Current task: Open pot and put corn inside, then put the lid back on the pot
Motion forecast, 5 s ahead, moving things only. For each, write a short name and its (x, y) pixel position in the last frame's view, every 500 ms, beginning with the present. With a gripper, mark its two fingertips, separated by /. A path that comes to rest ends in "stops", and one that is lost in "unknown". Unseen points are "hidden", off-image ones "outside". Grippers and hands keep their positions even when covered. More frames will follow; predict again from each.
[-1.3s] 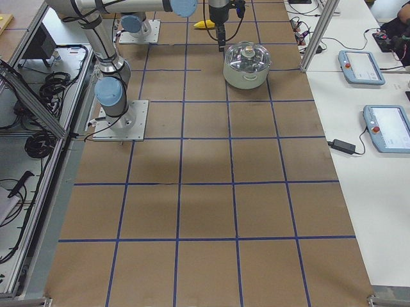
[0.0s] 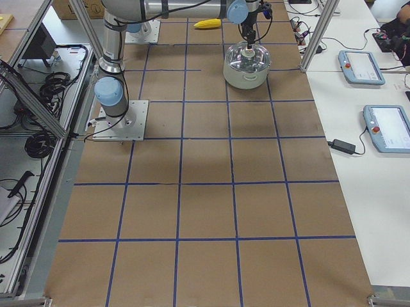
robot's right gripper: (244, 37)/(249, 49) (247, 45)/(252, 56) (250, 46)/(255, 57) (250, 48)/(255, 58) (251, 50)/(254, 57) (255, 46)/(256, 49) (256, 45)/(256, 45) (250, 43)/(253, 48) (251, 40)/(257, 51) (253, 43)/(258, 55) (252, 45)/(257, 56)

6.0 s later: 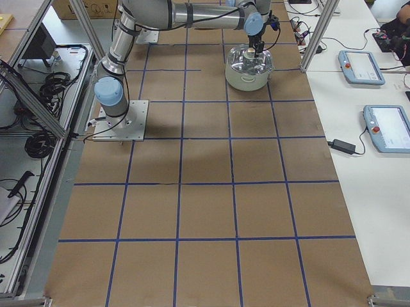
glass pot lid: (250, 59) (250, 59) (251, 58) (256, 57) (264, 59) (272, 72) (278, 81) stops
robot's left gripper: outside outside outside outside outside (216, 6)/(217, 12) (214, 17)/(215, 24) (215, 21)/(215, 24) (223, 19)/(223, 20) (238, 20)/(238, 22) (251, 28)/(252, 30)
robot's right gripper: (251, 47)/(256, 57) (251, 50)/(255, 57) (252, 50)/(255, 55) (256, 45)/(260, 51) (266, 48)/(270, 54) (275, 63)/(280, 69) (280, 72)/(284, 79) stops

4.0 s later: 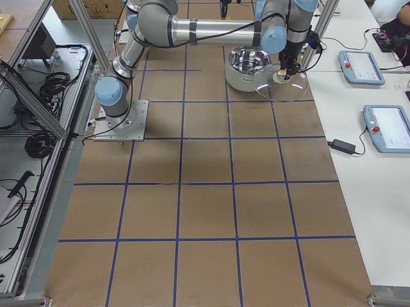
glass pot lid: (281, 82) (281, 82) (281, 82) (280, 82) (276, 75) (272, 68) (266, 62) (256, 57) (252, 56) stops
yellow corn cob: hidden hidden hidden (246, 46) (247, 55) (249, 63) (250, 69) stops
robot's left gripper: (224, 19)/(224, 20) (239, 20)/(239, 22) (252, 29)/(252, 31) (260, 39)/(260, 41) (260, 44)/(261, 51) (258, 28)/(260, 36) (243, 2)/(243, 10) outside outside stops
robot's right gripper: (282, 72)/(287, 79) (282, 72)/(287, 79) (282, 72)/(286, 79) (282, 72)/(286, 79) (282, 72)/(286, 79) (278, 64)/(282, 71) (268, 50)/(271, 56) (256, 46)/(259, 51) (255, 46)/(257, 51) (254, 48)/(256, 54) (252, 49)/(254, 55)

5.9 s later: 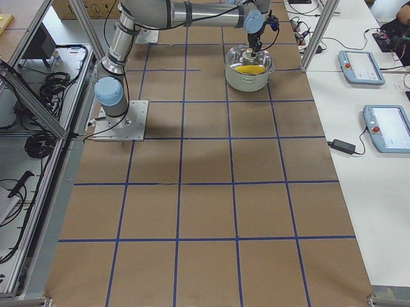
robot's right gripper: (251, 51)/(253, 56) (251, 50)/(253, 56) (251, 50)/(254, 55) (252, 50)/(255, 55) (253, 50)/(256, 55) (255, 49)/(257, 54) (254, 46)/(258, 55) (253, 44)/(258, 55) (254, 41)/(259, 51) stops

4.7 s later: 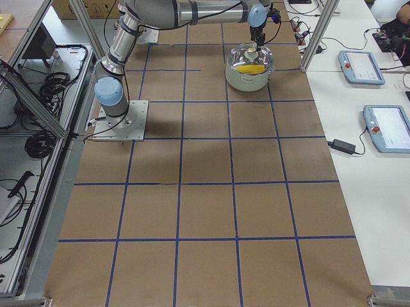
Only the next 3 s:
robot's right gripper: (253, 41)/(258, 51) (252, 41)/(257, 51) (258, 38)/(264, 48) (262, 38)/(268, 50) (247, 36)/(251, 48) (236, 40)/(239, 53) (236, 41)/(238, 53)

